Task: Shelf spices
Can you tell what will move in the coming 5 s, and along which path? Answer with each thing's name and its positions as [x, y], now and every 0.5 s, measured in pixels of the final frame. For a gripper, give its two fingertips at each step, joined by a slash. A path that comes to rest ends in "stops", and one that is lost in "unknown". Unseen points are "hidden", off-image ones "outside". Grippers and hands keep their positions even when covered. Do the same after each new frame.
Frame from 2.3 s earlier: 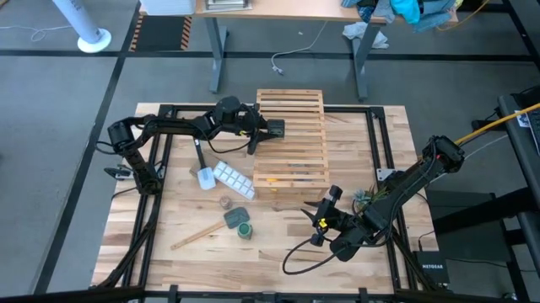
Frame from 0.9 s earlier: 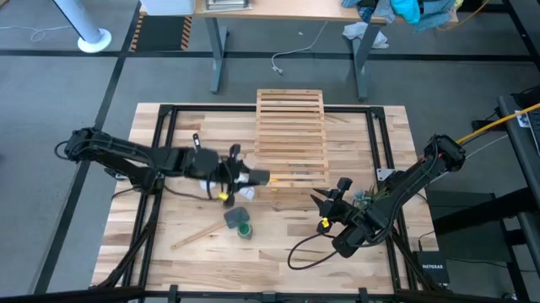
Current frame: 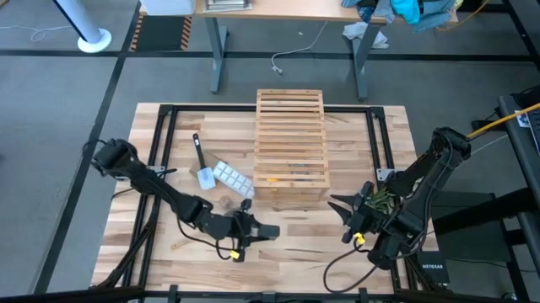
dark rectangular spice tin: [269, 231] [277, 235] [283, 260] [291, 256] [299, 252] [307, 245] [311, 234] [311, 231] stops
robot's left gripper: [270, 231]/[269, 238] [277, 236]/[276, 243] [284, 260]/[283, 267] [295, 265]/[295, 272] [300, 253]/[299, 260] [306, 241]/[305, 248] [308, 233]/[308, 239] [310, 230]/[308, 236] stops

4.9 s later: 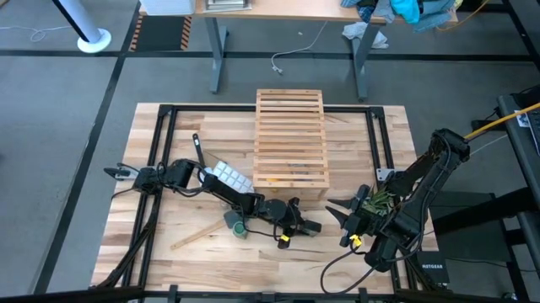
robot's left gripper: [310, 228]/[309, 234] [310, 229]/[308, 239] [314, 227]/[312, 238] [314, 214]/[311, 226] [268, 197]/[264, 210] [221, 183]/[220, 196] [212, 183]/[212, 194] [214, 191]/[214, 202] [210, 181]/[211, 191] [209, 183]/[209, 193] [204, 176]/[205, 186]
robot's right gripper: [326, 206]/[328, 200] [326, 208]/[328, 201] [326, 208]/[328, 202] [324, 219]/[326, 212] [342, 226]/[343, 218] [372, 239]/[372, 231] [354, 237]/[354, 230] [322, 222]/[324, 217] [306, 233]/[307, 226] [309, 245]/[309, 238] [309, 244]/[309, 238]

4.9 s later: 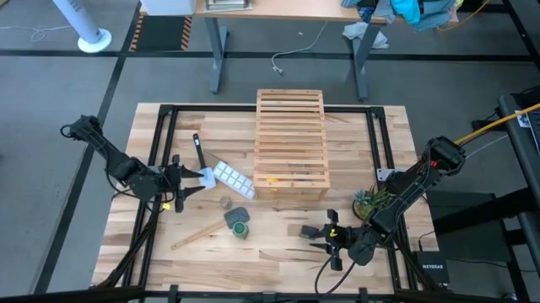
robot's left gripper: [204, 176]/[206, 186] [205, 178]/[205, 188] [203, 177]/[203, 189] [205, 162]/[207, 173] [206, 151]/[209, 161] [213, 173]/[211, 182] stops
robot's right gripper: [309, 244]/[309, 238] [308, 243]/[308, 237] [308, 240]/[308, 234] [307, 240]/[308, 234] [307, 240]/[308, 234] [307, 240]/[308, 233] [306, 239]/[307, 233] [306, 237]/[306, 231] [324, 220]/[326, 214] [330, 203]/[332, 197] [328, 215]/[328, 209]

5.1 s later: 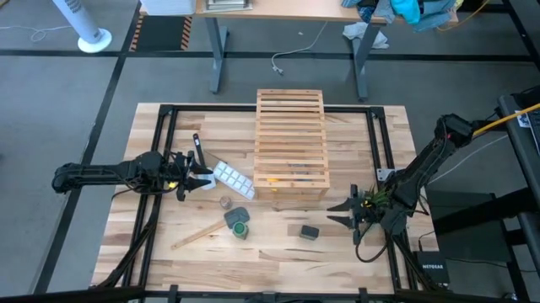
dark rectangular spice tin: [309, 232] [309, 232] [309, 232] [309, 232] [309, 232] [309, 232] [309, 232] [309, 232] [308, 230] [307, 227] [305, 221]
robot's right gripper: [327, 217]/[327, 211] [323, 224]/[323, 213] [323, 227]/[323, 218] [324, 231]/[323, 224] [323, 228]/[322, 222] [321, 240]/[320, 224] [316, 249]/[315, 228] [306, 244]/[310, 223] [298, 233]/[303, 216] [298, 225]/[300, 219] [297, 223]/[299, 216]

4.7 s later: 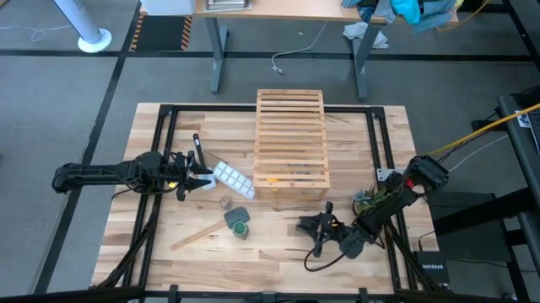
dark rectangular spice tin: [306, 226] [305, 212] [296, 166] [285, 152] [274, 137] stops
robot's right gripper: [297, 224]/[299, 219] [298, 212]/[300, 205] [289, 167]/[289, 160] [271, 141]/[271, 134] [264, 136]/[265, 130] [262, 138]/[262, 131] [262, 143]/[262, 126] [278, 142]/[277, 121] [301, 172]/[303, 145] [316, 231]/[318, 204] [313, 251]/[315, 226]

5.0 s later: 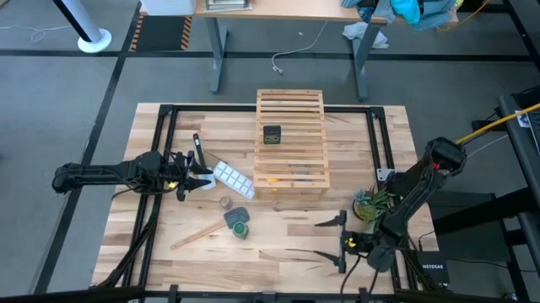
robot's left gripper: [213, 173]/[211, 182] [213, 173]/[211, 182] [213, 177]/[211, 184] [213, 185]/[210, 193] [211, 194]/[207, 202] [209, 204]/[205, 213] [217, 210]/[212, 220] [226, 216]/[222, 226] [238, 225]/[234, 235] stops
robot's right gripper: [313, 251]/[315, 226] [307, 282]/[300, 257] [287, 279]/[284, 254] [276, 265]/[277, 242] [272, 257]/[275, 235] [258, 256]/[265, 234] [248, 243]/[257, 222] [245, 241]/[253, 221] [245, 241]/[253, 220] [238, 245]/[245, 224] [238, 243]/[243, 227]

